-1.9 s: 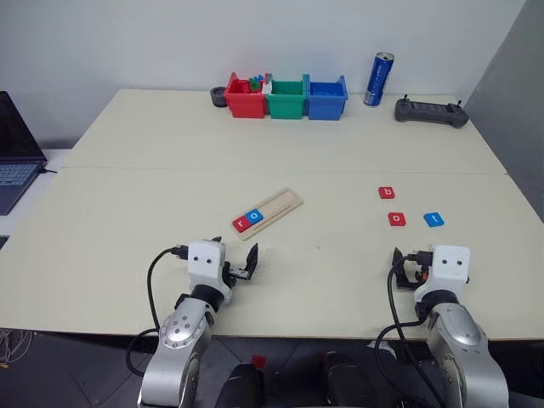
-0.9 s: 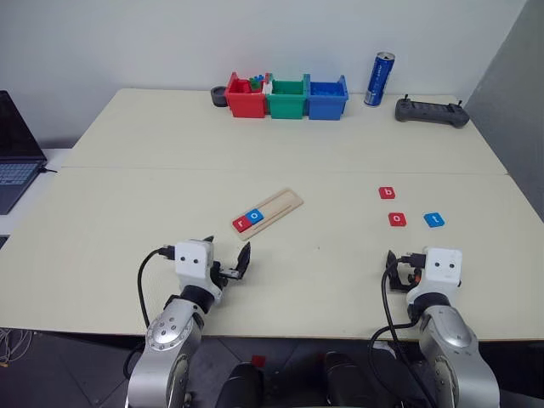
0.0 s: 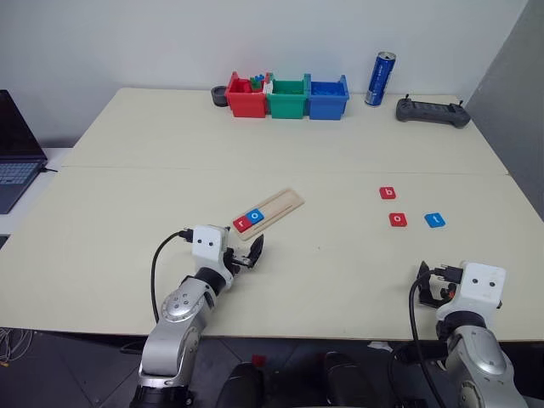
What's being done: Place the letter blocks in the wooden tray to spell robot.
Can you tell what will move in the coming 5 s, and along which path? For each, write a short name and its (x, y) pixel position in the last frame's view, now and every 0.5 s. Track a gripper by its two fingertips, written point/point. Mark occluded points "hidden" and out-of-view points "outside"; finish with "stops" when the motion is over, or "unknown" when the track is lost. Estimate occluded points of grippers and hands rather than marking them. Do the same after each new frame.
wooden tray: (268, 214) (268, 214) (272, 213) (273, 212) (272, 212) (273, 212) (275, 213) (296, 239) (317, 262) (332, 262) (337, 259)
red letter r block: (242, 224) (243, 224) (247, 223) (247, 222) (246, 222) (246, 222) (250, 221) (267, 241) (285, 258) (299, 258) (303, 256)
blue letter o block: (255, 216) (255, 216) (259, 215) (259, 215) (259, 215) (259, 215) (263, 214) (283, 237) (302, 258) (317, 258) (321, 256)
left gripper: (230, 227)/(263, 235) (221, 231)/(255, 238) (222, 205)/(246, 222) (232, 203)/(252, 225) (245, 208)/(262, 232) (250, 208)/(266, 233) (251, 210)/(266, 232) (272, 228)/(280, 256) (293, 245)/(295, 277) (309, 245)/(309, 276) (312, 243)/(314, 275)
right gripper: (423, 261)/(466, 263) (418, 259)/(464, 261) (369, 266)/(399, 247) (356, 266)/(381, 242) (353, 265)/(376, 239) (353, 271)/(376, 244) (353, 269)/(376, 242) (355, 273)/(377, 243) (355, 282)/(374, 249) (354, 280)/(374, 247) (350, 276)/(370, 244)

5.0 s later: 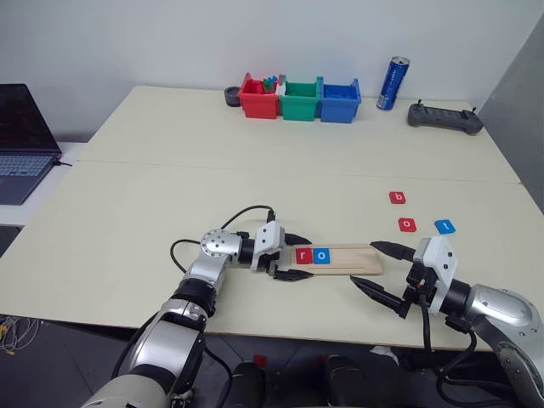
red letter b block: (397, 197) (397, 197) (396, 197) (395, 196) (395, 196) (393, 195) (388, 193) (389, 196) (417, 211) (411, 257) (405, 265)
left gripper: (312, 243)/(314, 275) (313, 243)/(314, 278) (311, 242)/(312, 277) (301, 235)/(306, 271) (302, 220)/(311, 257) (307, 217)/(316, 254) (305, 218)/(316, 253) (302, 217)/(314, 253) (304, 219)/(314, 255) (307, 223)/(316, 261) (307, 224)/(316, 262)
right gripper: (350, 276)/(370, 244) (350, 275)/(370, 243) (351, 273)/(371, 241) (374, 255)/(404, 234) (389, 215)/(424, 208) (382, 204)/(415, 201) (374, 195)/(405, 193) (379, 197)/(398, 195) (407, 213)/(426, 211) (401, 257)/(421, 256) (396, 264)/(415, 264)

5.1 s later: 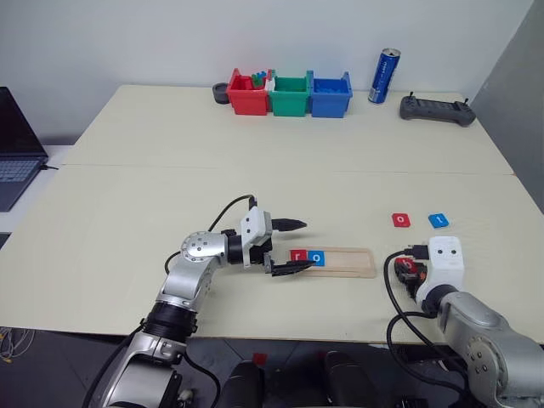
red letter b block: (405, 264) (403, 264) (404, 265) (404, 265) (403, 264) (402, 264) (399, 263) (373, 258) (348, 256) (332, 251) (331, 254)
left gripper: (307, 224)/(316, 262) (306, 225)/(314, 263) (308, 229)/(314, 269) (308, 232)/(313, 272) (309, 234)/(314, 275) (307, 237)/(310, 279) (303, 236)/(308, 279) (299, 234)/(303, 276) (295, 233)/(299, 275) stops
right gripper: (395, 263)/(415, 263) (383, 261)/(421, 260) (388, 247)/(412, 218) (394, 271)/(403, 234) (394, 286)/(394, 248) (396, 280)/(398, 254) (394, 273)/(396, 255) (369, 268)/(370, 249) (345, 266)/(346, 247) (328, 261)/(330, 243) (327, 263)/(328, 246)

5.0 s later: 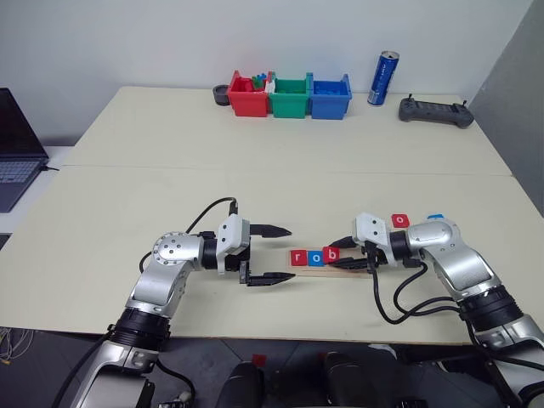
left gripper: (292, 233)/(296, 275) (292, 233)/(296, 274) (292, 233)/(296, 274) (294, 233)/(297, 274) (294, 233)/(298, 274) (294, 232)/(298, 274) (294, 232)/(298, 274) (297, 231)/(300, 275) (302, 233)/(304, 275) stops
right gripper: (327, 263)/(328, 246) (331, 264)/(331, 246) (332, 263)/(333, 243) (332, 259)/(333, 235) (332, 252)/(331, 238) (331, 250)/(330, 243) (330, 249)/(330, 247) (345, 238)/(345, 232) (368, 224)/(400, 207) (394, 213)/(428, 212) (382, 220)/(416, 218)

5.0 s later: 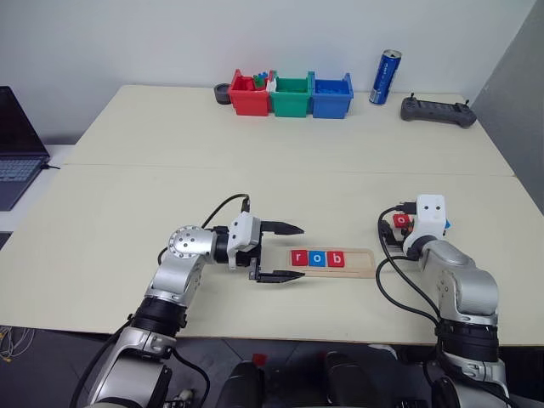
red letter o block: (401, 220) (402, 219) (417, 256) (401, 261) (403, 264) (405, 266) (402, 263) (398, 260) (377, 249) (357, 254) (354, 254)
right gripper: (382, 220)/(416, 218) (394, 219)/(411, 219) (408, 257)/(428, 257) (392, 258)/(411, 260) (373, 250)/(407, 239) (381, 260)/(395, 228) (395, 280)/(396, 246) (392, 274)/(392, 249) (372, 259)/(373, 241) (352, 263)/(353, 245) (349, 263)/(350, 245)

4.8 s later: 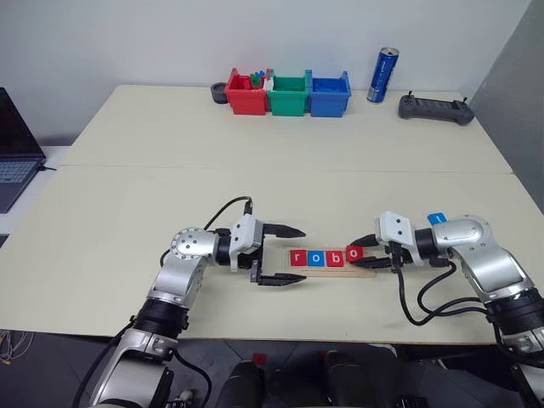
right gripper: (349, 263)/(350, 244) (348, 263)/(348, 246) (349, 270)/(348, 239) (352, 269)/(351, 241) (357, 263)/(356, 250) (360, 258)/(360, 256) (359, 256)/(359, 253) (361, 257)/(361, 254) (357, 257)/(357, 254) (357, 254)/(357, 251) (381, 243)/(398, 232)

